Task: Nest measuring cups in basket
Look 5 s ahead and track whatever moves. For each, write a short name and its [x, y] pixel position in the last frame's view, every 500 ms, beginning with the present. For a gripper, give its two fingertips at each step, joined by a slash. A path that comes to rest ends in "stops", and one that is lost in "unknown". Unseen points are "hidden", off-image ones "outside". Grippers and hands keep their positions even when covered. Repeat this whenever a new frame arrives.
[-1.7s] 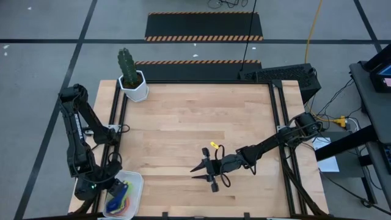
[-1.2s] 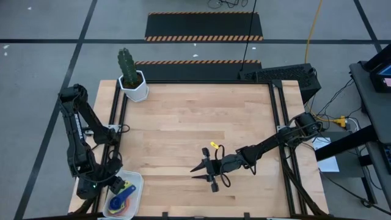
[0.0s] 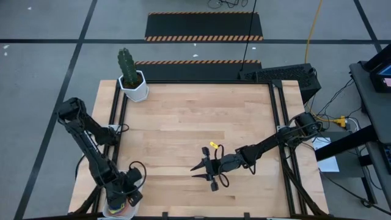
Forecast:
robot's left gripper: [137, 194]/[137, 195] [132, 188]/[132, 188] [132, 184]/[132, 184] [156, 148]/[156, 148] [178, 145]/[178, 145] [176, 137]/[176, 137] [167, 134]/[167, 134] [163, 133]/[163, 134] [160, 132]/[160, 132] stops
robot's right gripper: [191, 176]/[190, 171] [191, 175]/[190, 170] [193, 170]/[192, 165] [207, 151]/[207, 150] [225, 144]/[225, 144] [234, 143]/[234, 143] [238, 144]/[238, 144] [240, 144]/[240, 144] [244, 144]/[244, 144] [246, 139]/[246, 139] [245, 134]/[245, 134]

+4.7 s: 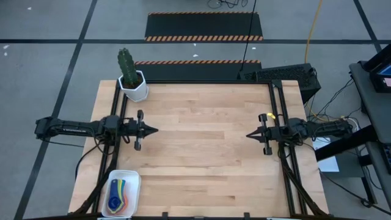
robot's left gripper: [158, 131]/[158, 131] [158, 130]/[158, 131] [159, 132]/[159, 132] [155, 130]/[155, 130] [155, 123]/[155, 123] stops

